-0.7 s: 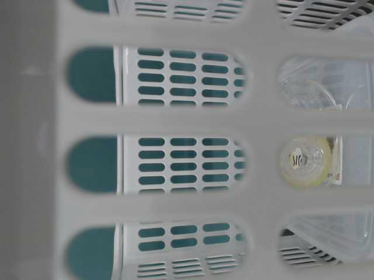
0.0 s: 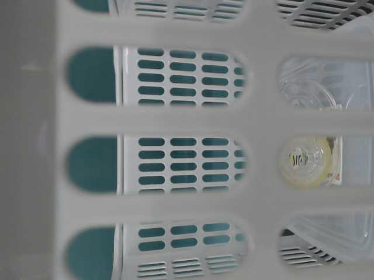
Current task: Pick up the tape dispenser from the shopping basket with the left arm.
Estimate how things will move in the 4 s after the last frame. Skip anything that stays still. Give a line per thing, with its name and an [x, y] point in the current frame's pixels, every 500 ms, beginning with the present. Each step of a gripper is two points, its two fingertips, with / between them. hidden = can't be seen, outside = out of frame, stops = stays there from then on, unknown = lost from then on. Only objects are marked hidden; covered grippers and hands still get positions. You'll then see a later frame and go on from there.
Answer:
clear tape dispenser with yellow tape: [305, 134] [305, 134] [305, 134] [306, 134] [144, 135] [91, 135] [73, 134] [76, 136] [79, 137]
gripper: outside outside [256, 170]/[241, 176] [313, 162]/[301, 166] [152, 160]/[146, 163] [98, 159]/[94, 161] [80, 158]/[78, 159] [84, 158]/[81, 160] [87, 159]/[84, 161]

